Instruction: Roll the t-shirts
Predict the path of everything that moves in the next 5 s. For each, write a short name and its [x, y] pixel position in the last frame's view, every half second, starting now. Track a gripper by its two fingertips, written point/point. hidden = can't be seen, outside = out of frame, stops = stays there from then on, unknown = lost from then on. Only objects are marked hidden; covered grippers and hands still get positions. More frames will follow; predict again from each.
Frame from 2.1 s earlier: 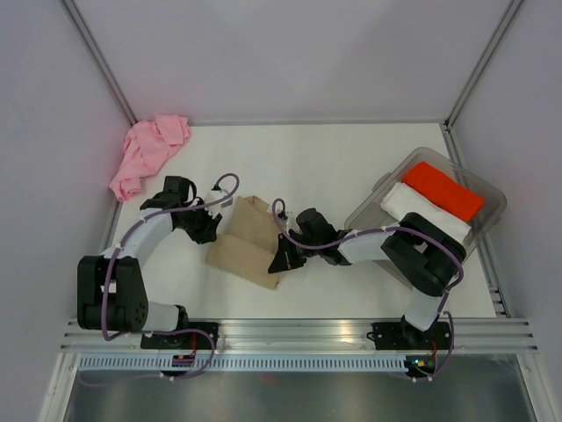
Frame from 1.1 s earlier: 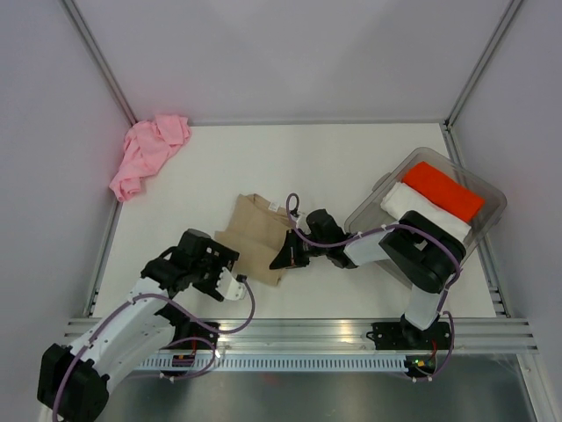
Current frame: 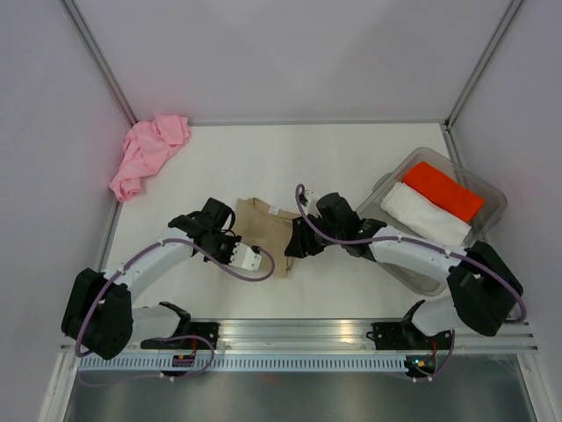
tan t-shirt: [263, 237] [262, 243] [262, 244] [262, 244] [262, 244] [264, 247] [264, 253] [261, 268] [262, 264] [260, 262] [263, 265]
robot's left gripper: [227, 255]/[227, 255] [227, 267]/[227, 267] [233, 270]/[233, 270] [233, 270]/[233, 270] [233, 269]/[233, 269] [231, 263]/[229, 274] [225, 264]/[225, 280] [226, 277]/[226, 279] [236, 263]/[236, 263] [218, 269]/[218, 269] [226, 264]/[230, 271]
robot's right gripper: [285, 253]/[292, 250] [303, 208]/[328, 191] [301, 281]/[309, 253] [293, 280]/[296, 251] [286, 279]/[286, 254] [283, 269]/[283, 268] [282, 282]/[283, 281] [283, 296]/[283, 295] [288, 293]/[288, 292] [277, 290]/[277, 290] [288, 300]/[289, 300]

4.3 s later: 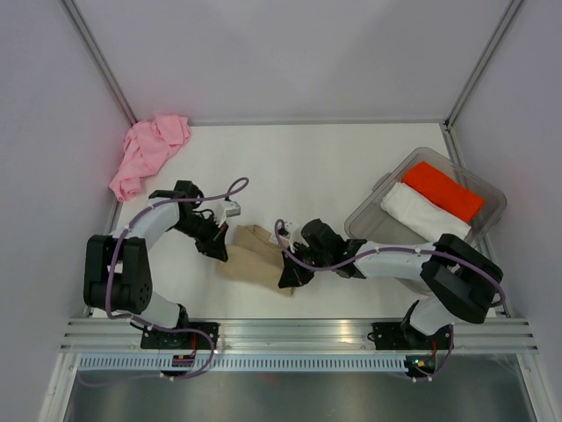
tan t-shirt: [258, 260] [262, 263] [266, 266] [268, 267] [268, 264] [269, 263] [268, 262] stops
robot's left gripper: [227, 259]/[227, 259] [220, 265]/[224, 271] [231, 266]/[234, 275] [235, 268]/[235, 268] [234, 264]/[235, 266] [218, 235]/[223, 244] [235, 248]/[235, 248] [233, 261]/[233, 261] stops
robot's right gripper: [280, 285]/[281, 284] [288, 302]/[289, 301] [290, 295]/[291, 295] [293, 289]/[300, 288] [298, 276]/[298, 276] [299, 271]/[299, 271] [298, 270]/[298, 270] [299, 262]/[305, 262] [278, 272]/[289, 250] [289, 279]/[292, 256] [292, 267]/[292, 266]

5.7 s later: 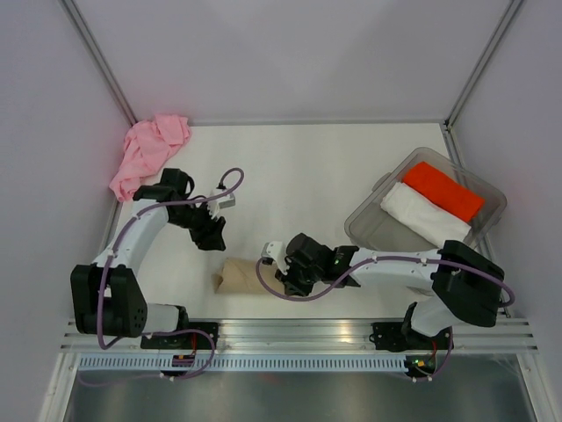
tan t-shirt: [257, 276] [253, 273] [252, 269] [254, 266] [246, 263] [243, 263] [242, 262] [238, 267] [230, 272] [236, 261] [242, 251]
robot's left gripper: [221, 236]/[225, 248] [216, 252]/[221, 268] [209, 273]/[214, 287] [217, 254]/[219, 261] [197, 239]/[203, 253] [208, 227]/[216, 247] [215, 232]/[223, 245] [211, 252]/[211, 252] [203, 265]/[203, 265] [213, 226]/[213, 226] [216, 242]/[216, 242]
robot's right gripper: [287, 291]/[288, 289] [277, 294]/[277, 292] [274, 288]/[275, 286] [272, 287]/[274, 285] [264, 284]/[265, 283] [262, 282]/[263, 281] [262, 281]/[263, 280] [262, 283]/[267, 277] [261, 281]/[263, 279] [267, 248]/[267, 248] [274, 256]/[274, 256]

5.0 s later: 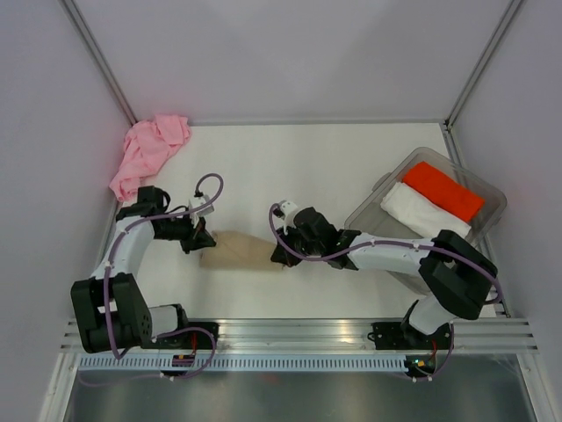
tan t-shirt: [242, 251] [232, 261] [233, 266] [236, 269] [236, 270] [235, 271] [232, 265] [242, 218] [260, 210] [253, 250] [242, 256]
robot's left gripper: [216, 242]/[216, 242] [197, 249]/[204, 265] [185, 255]/[188, 261] [185, 264]/[191, 274] [189, 233]/[198, 250] [207, 246]/[214, 264] [208, 271]/[208, 271] [215, 183]/[215, 183] [237, 219]/[237, 219] [224, 241]/[224, 241] [214, 247]/[214, 247]
robot's right gripper: [274, 256]/[274, 256] [265, 271]/[265, 271] [270, 270]/[270, 270] [271, 275]/[278, 266] [267, 273]/[275, 262] [262, 271]/[269, 260] [262, 268]/[262, 268] [274, 198]/[274, 198] [297, 224]/[297, 224] [284, 250]/[284, 250] [271, 266]/[271, 266]

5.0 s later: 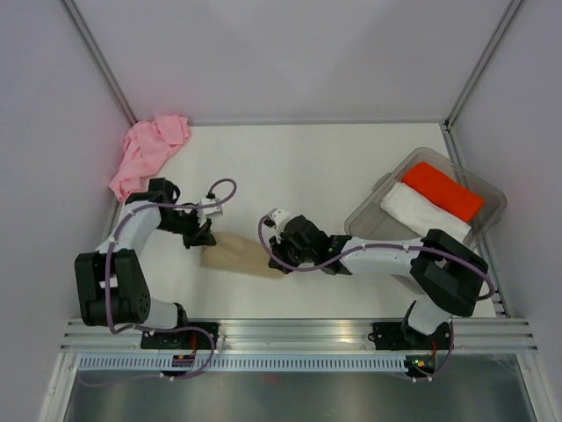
tan t-shirt: [243, 255] [231, 263] [226, 261] [225, 259] [229, 272] [225, 273] [224, 273] [232, 273] [248, 271] [259, 270] [259, 270]
robot's left gripper: [215, 242]/[215, 242] [203, 255]/[203, 256] [198, 254]/[199, 255] [196, 244]/[199, 250] [204, 252]/[204, 252] [194, 267]/[194, 267] [195, 268]/[195, 268] [194, 270]/[194, 270] [190, 244]/[193, 248] [216, 241]/[219, 247] [226, 241]/[232, 249]
robot's right gripper: [272, 263]/[272, 263] [264, 275]/[270, 271] [263, 266]/[272, 257] [258, 248]/[258, 248] [261, 272]/[261, 272] [256, 262]/[263, 260] [243, 251]/[254, 245] [250, 246]/[250, 246] [273, 255]/[273, 255] [291, 267]/[300, 268] [291, 258]/[296, 258]

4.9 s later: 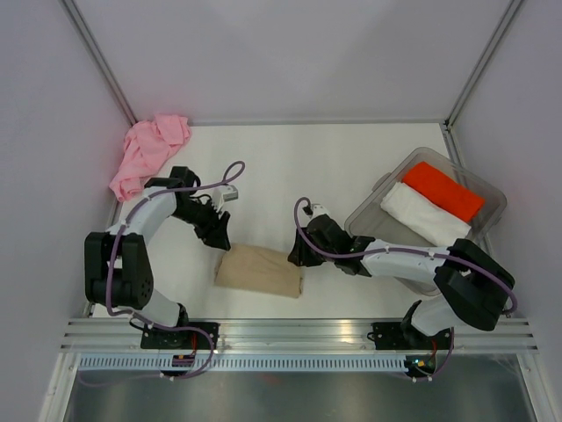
robot's left gripper: [225, 239]/[230, 248] [230, 251]/[230, 251] [227, 254]/[227, 254] [227, 252]/[227, 252] [227, 251]/[227, 252] [227, 252]/[227, 252] [227, 252]/[227, 252] [226, 251]/[226, 251] [223, 248]/[225, 250] [187, 227]/[192, 230] [190, 231]/[194, 234]
robot's right gripper: [289, 258]/[296, 257] [292, 258]/[292, 258] [288, 257]/[292, 257] [266, 231]/[282, 212] [257, 273]/[263, 244] [255, 284]/[259, 256] [258, 281]/[263, 253] [259, 284]/[267, 256] [260, 285]/[267, 259] [263, 273]/[265, 265] [276, 267]/[277, 265]

